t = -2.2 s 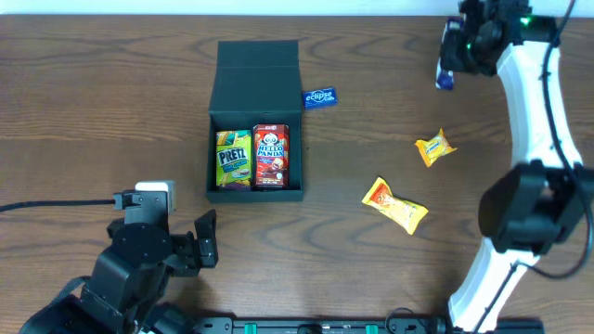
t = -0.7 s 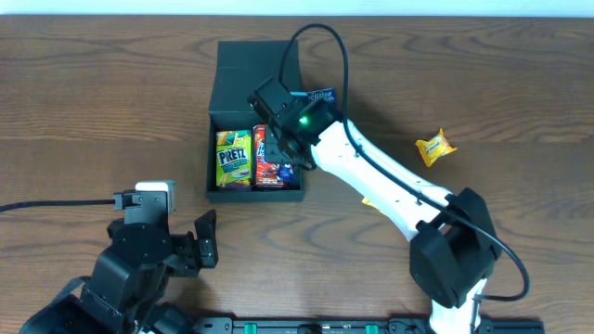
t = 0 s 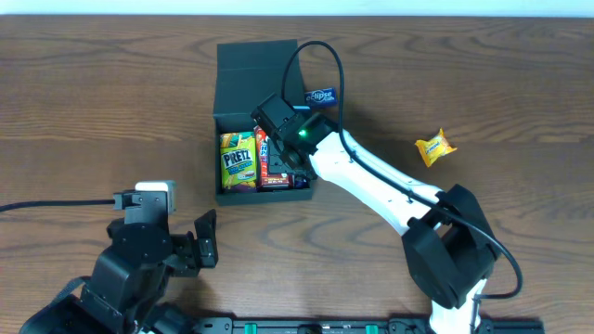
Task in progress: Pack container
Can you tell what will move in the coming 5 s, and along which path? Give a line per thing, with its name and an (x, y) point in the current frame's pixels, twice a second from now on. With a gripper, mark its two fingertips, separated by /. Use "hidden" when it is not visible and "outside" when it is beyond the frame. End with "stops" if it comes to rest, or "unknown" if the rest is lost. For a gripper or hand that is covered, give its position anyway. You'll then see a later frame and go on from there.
right gripper: (281, 163)/(306, 161) (265, 135)/(312, 139) (304, 111)/(356, 115) (313, 100)/(362, 104) (321, 89)/(368, 93) (321, 106)/(357, 83) (325, 113)/(345, 80) (326, 120)/(338, 82) (328, 122)/(337, 81) stops

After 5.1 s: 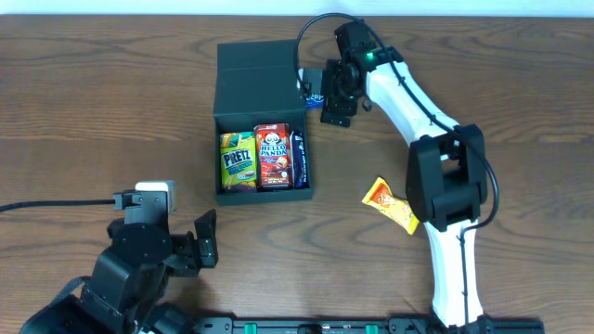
blue Eclipse gum pack: (319, 97) (319, 97) (319, 97) (320, 97) (321, 96) (321, 90) (319, 86) (305, 105) (291, 130) (291, 140) (288, 143)
right gripper: (331, 119)/(335, 76) (331, 118)/(335, 77) (331, 117)/(335, 78) (330, 110)/(334, 85) (329, 106)/(335, 89) (327, 101)/(335, 85) (320, 95)/(333, 81) (300, 107)/(317, 100) (281, 129)/(300, 126) (281, 140)/(299, 136) (277, 144)/(297, 140)

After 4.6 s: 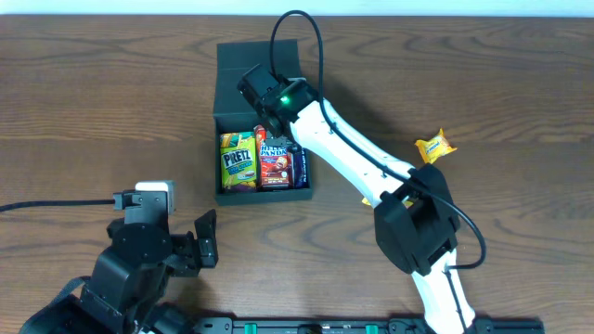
right gripper: (281, 142)/(299, 138) (277, 145)/(296, 141) (273, 146)/(299, 141) (270, 142)/(301, 138) (267, 139)/(303, 135) (317, 104)/(361, 103) (381, 101)/(430, 106) (405, 128)/(457, 140) (408, 137)/(456, 140) (412, 145)/(456, 140) (415, 149)/(451, 142)

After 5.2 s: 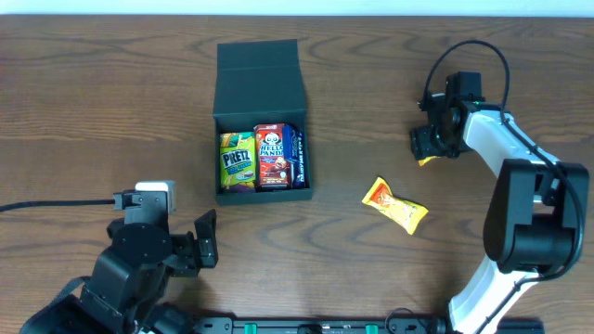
small yellow snack packet: (432, 148) (431, 146) (390, 116) (335, 95) (258, 107) (238, 130) hidden hidden hidden (235, 135) (235, 135)
right gripper: (417, 149)/(448, 142) (421, 148)/(443, 142) (382, 118)/(402, 112) (327, 97)/(347, 91) (250, 110)/(270, 103) (231, 132)/(250, 126) (224, 143)/(252, 136) (222, 146)/(255, 138) (247, 134)/(281, 125) (289, 113)/(324, 102) (335, 129)/(370, 117)

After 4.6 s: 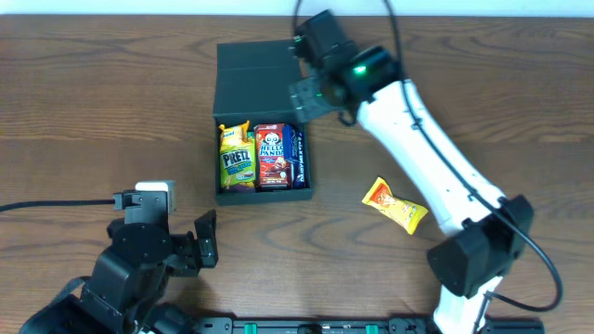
long yellow-orange snack packet: (394, 205) (394, 205) (394, 205) (394, 205) (395, 208) (391, 207) (376, 178) (324, 145) (264, 146) (240, 162) (239, 167)
right gripper: (297, 109)/(332, 97) (345, 134)/(380, 122) (367, 175)/(401, 160) (372, 208)/(406, 190) (376, 215)/(406, 198) (381, 210)/(401, 199) (367, 179)/(388, 172) (323, 151)/(342, 146) (269, 152)/(286, 148) (242, 165)/(259, 161) (232, 167)/(257, 162)

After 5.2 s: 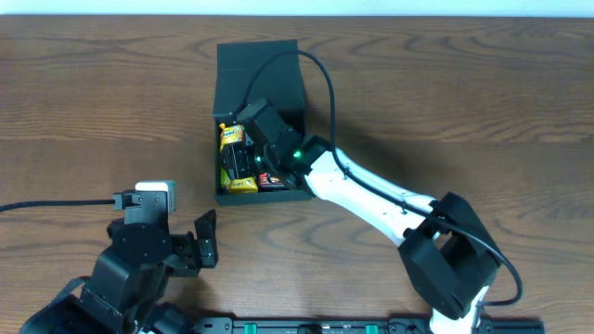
dark green box with hinged lid: (262, 123) (262, 123) (262, 123) (264, 124) (275, 125) (288, 123) stops
dark blue Dairy Milk bar: hidden (299, 160) (299, 160) (303, 160) (313, 160) (324, 160) stops
blue Eclipse gum pack: hidden hidden (291, 144) (294, 144) (304, 143) (316, 143) stops
small yellow snack packet: (235, 135) (235, 135) (235, 135) (238, 137) (248, 136) (261, 133) stops
long yellow-orange snack packet: (240, 167) (241, 167) (241, 167) (247, 169) (258, 169) (269, 165) stops
green Pretz box: (238, 161) (238, 161) (238, 161) (242, 164) (252, 163) (263, 160) stops
red Hello Panda box: (273, 157) (273, 157) (273, 157) (277, 158) (287, 158) (298, 156) stops
left gripper: (117, 223)/(213, 212) (117, 223)/(213, 212) (117, 223)/(213, 212) (117, 223)/(213, 212) (117, 223)/(213, 212) (117, 223)/(213, 212) (117, 223)/(213, 211) (117, 222)/(213, 211) (117, 222)/(213, 211) (127, 184)/(213, 173) (138, 146)/(213, 136)
right gripper: (228, 166)/(259, 161) (279, 147)/(310, 144) (292, 154)/(320, 152) (299, 157)/(323, 154) (310, 156)/(332, 154) (321, 153)/(344, 153) (321, 150)/(348, 150) (322, 141)/(357, 141) (322, 132)/(366, 132) (343, 119)/(385, 119) (365, 107)/(404, 107)

